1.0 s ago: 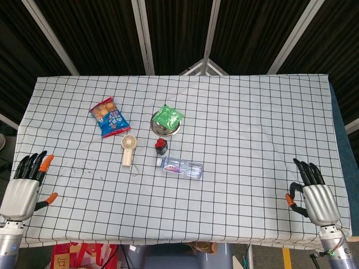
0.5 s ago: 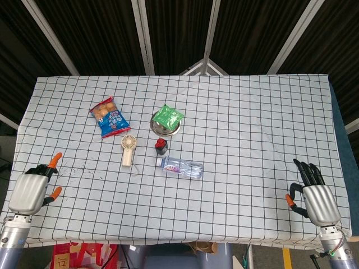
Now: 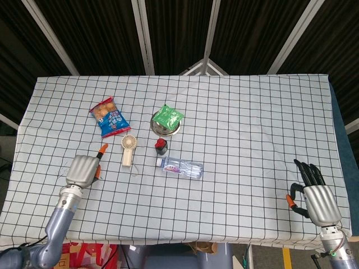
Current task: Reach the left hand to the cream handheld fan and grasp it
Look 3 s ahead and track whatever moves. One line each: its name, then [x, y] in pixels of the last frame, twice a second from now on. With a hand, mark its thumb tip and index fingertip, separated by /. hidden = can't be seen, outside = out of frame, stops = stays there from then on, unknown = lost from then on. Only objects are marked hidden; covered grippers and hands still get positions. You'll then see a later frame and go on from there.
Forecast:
left robot hand: [99, 165]/[107, 144] [114, 168]/[122, 146] [118, 170]/[125, 149] [119, 171]/[126, 149] [119, 171]/[127, 149] [120, 170]/[127, 148] [121, 164]/[126, 142]

